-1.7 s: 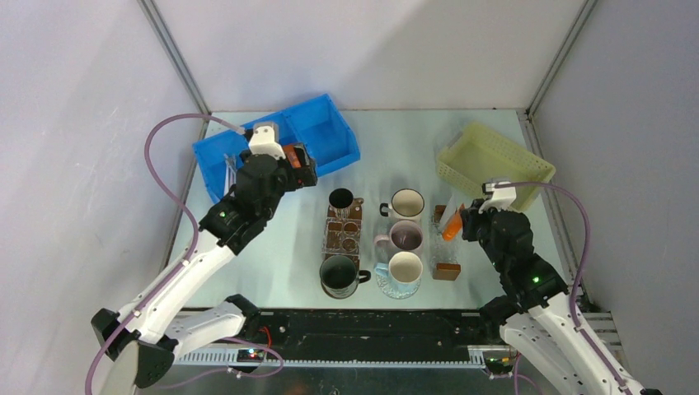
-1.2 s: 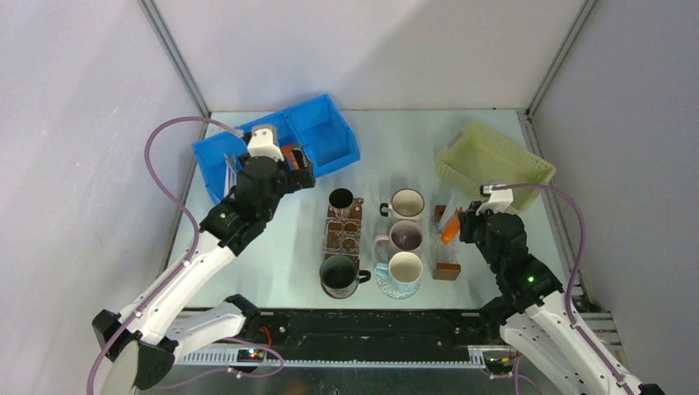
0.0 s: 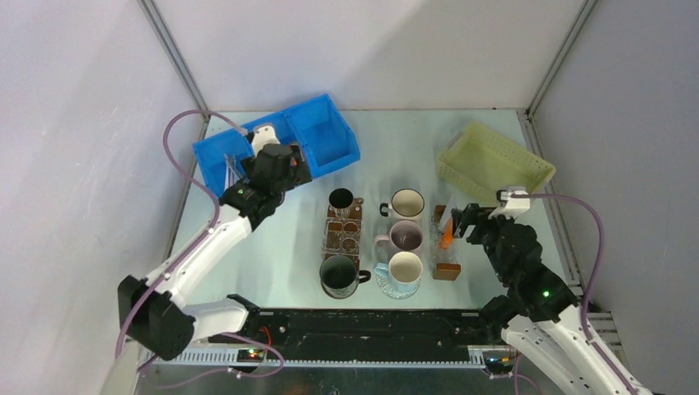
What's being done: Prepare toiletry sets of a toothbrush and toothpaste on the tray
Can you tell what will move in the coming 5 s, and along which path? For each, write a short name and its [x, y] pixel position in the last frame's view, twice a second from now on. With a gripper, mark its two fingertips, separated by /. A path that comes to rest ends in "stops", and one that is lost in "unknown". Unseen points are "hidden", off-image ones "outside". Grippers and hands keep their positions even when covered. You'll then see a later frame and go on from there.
orange toothpaste tube: [292, 158] [293, 158] [294, 157] [294, 157] [293, 157] [292, 157] [292, 157] [291, 158] [290, 154] [286, 138] [310, 127]
robot's left gripper: [270, 177]/[302, 167] [277, 163]/[301, 154] [283, 164]/[297, 158] [288, 170]/[301, 163] [291, 167]/[299, 163] [284, 168]/[294, 163] [282, 161]/[296, 153] [288, 170]/[299, 163] [291, 169]/[296, 166] [285, 149]/[290, 146] [305, 146]/[311, 145]
robot's right gripper: [454, 209]/[481, 209] [479, 200]/[517, 201] [486, 203]/[526, 205] [487, 202]/[528, 205] [485, 203]/[525, 205] [483, 203]/[523, 204] [483, 203]/[523, 204] [481, 203]/[521, 204] [481, 204]/[521, 204] [478, 204]/[518, 203] [474, 197]/[515, 188]

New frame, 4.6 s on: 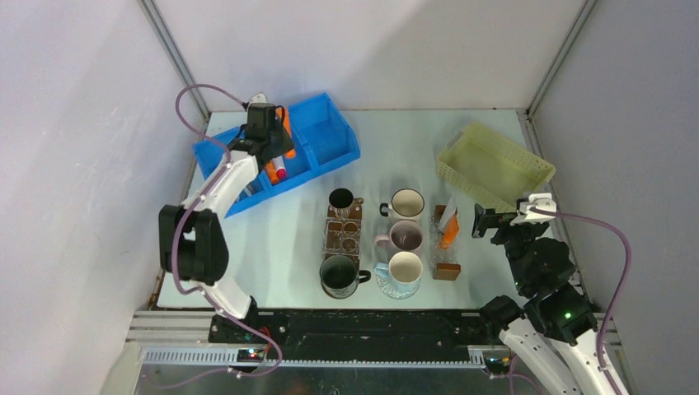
orange toothpaste tube: [285, 133] [320, 124] [373, 147] [406, 173] [424, 191] [433, 198] [445, 216] [451, 232] [451, 237] stops
robot's left gripper: [286, 145]/[292, 142] [316, 146]/[323, 147] [361, 165]/[367, 170] [399, 192]/[403, 200] [415, 201]/[418, 210] [420, 204]/[423, 213] [404, 182]/[420, 213] [347, 163]/[378, 180] [301, 167]/[334, 169] [294, 170]/[327, 170] [289, 173]/[322, 171]
robot's right gripper: [477, 203]/[517, 201] [468, 197]/[507, 185] [448, 203]/[479, 181] [435, 193]/[462, 174] [435, 180]/[454, 169] [443, 177]/[443, 176] [458, 192]/[458, 192] [459, 213]/[459, 213] [461, 220]/[461, 220] [460, 225]/[460, 225] [458, 229]/[458, 229]

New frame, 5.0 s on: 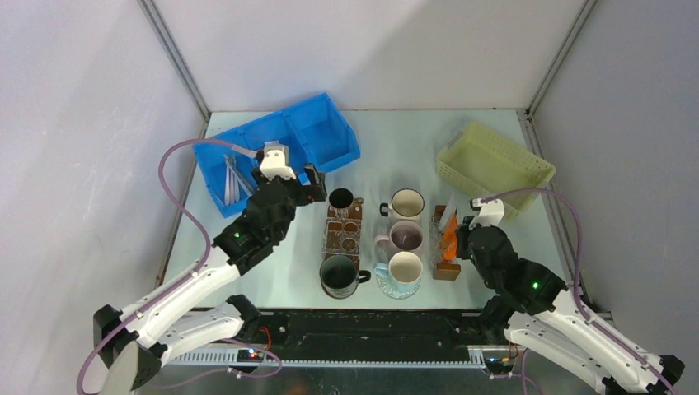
white toothpaste tube with red cap: [276, 159] [276, 159] [276, 159] [276, 159] [276, 159] [276, 159] [279, 158] [278, 147] [278, 132] [297, 120] [338, 128]
robot's left gripper: [288, 174]/[321, 171] [283, 175]/[316, 171] [274, 178]/[306, 171] [257, 169]/[288, 158] [268, 148]/[297, 139] [273, 156]/[290, 149] [277, 170]/[288, 165] [286, 168]/[292, 165] [282, 139]/[288, 136] [307, 141]/[313, 139] [347, 154]/[353, 154]
robot's right gripper: [458, 230]/[458, 230] [455, 231]/[459, 231] [450, 224]/[474, 222] [469, 204]/[509, 201] [485, 201]/[527, 203] [489, 200]/[531, 203] [486, 199]/[528, 203] [484, 200]/[525, 202] [475, 199]/[516, 197] [445, 196]/[480, 184] [407, 193]/[432, 176]

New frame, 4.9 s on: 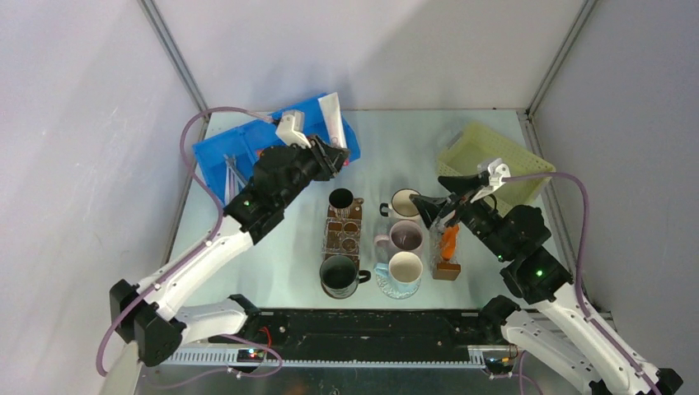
white toothpaste tube with red cap: [335, 128] [363, 132] [378, 135] [383, 137] [376, 141] [361, 165] [361, 164] [364, 163] [363, 167] [363, 169] [348, 175]
robot's left gripper: [342, 151]/[348, 150] [370, 158]/[376, 159] [385, 163]/[391, 164] [391, 165]/[397, 167] [385, 167]/[397, 171] [348, 152]/[373, 161] [312, 157]/[336, 164] [304, 158]/[325, 172] [325, 153]/[335, 174] [333, 160]/[335, 169] [331, 169]/[331, 169]
robot's right gripper: [411, 194]/[437, 177] [383, 197]/[403, 177] [380, 183]/[398, 167] [381, 180]/[395, 168] [381, 182]/[389, 175] [381, 185]/[388, 178] [383, 180]/[389, 174] [395, 172]/[398, 167] [397, 177]/[398, 171] stops

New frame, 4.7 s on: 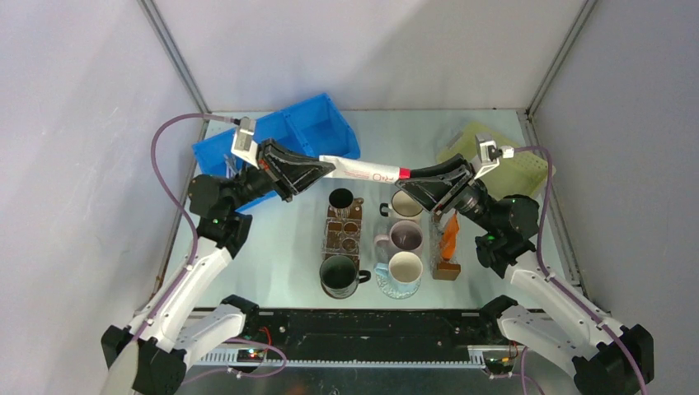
white toothpaste tube with red cap: [363, 169] [334, 180] [308, 192] [317, 203] [331, 208] [332, 212] [333, 215] [333, 220] hidden hidden hidden
robot's left gripper: [334, 164]/[334, 164] [318, 166]/[318, 166] [296, 173]/[296, 173] [312, 191]/[312, 191] [329, 190]/[329, 190] [332, 196]/[332, 196] [332, 201]/[332, 201] [333, 205]/[333, 205] stops
robot's right gripper: [398, 178]/[398, 172] [408, 182]/[414, 167] [433, 185]/[461, 167] [485, 189]/[527, 187] [505, 198]/[546, 205] stops

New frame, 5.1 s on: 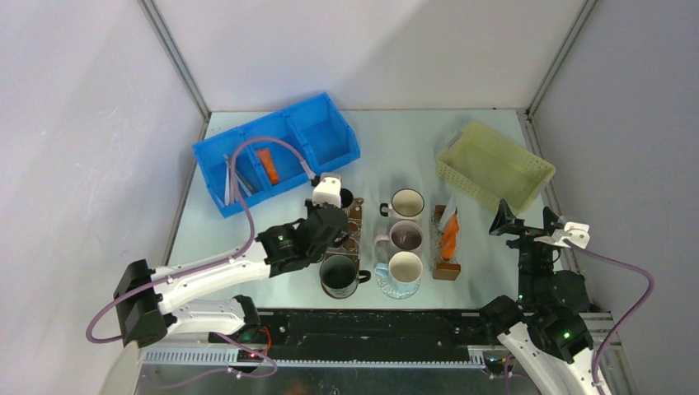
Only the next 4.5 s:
robot's left gripper: [334, 211]/[335, 211] [324, 209]/[342, 212] [294, 182]/[329, 178] [275, 155]/[307, 146] [268, 162]/[294, 153] [254, 165]/[279, 155] [262, 174]/[283, 166] [268, 172]/[289, 163] [274, 163]/[295, 154] [267, 160]/[290, 153]

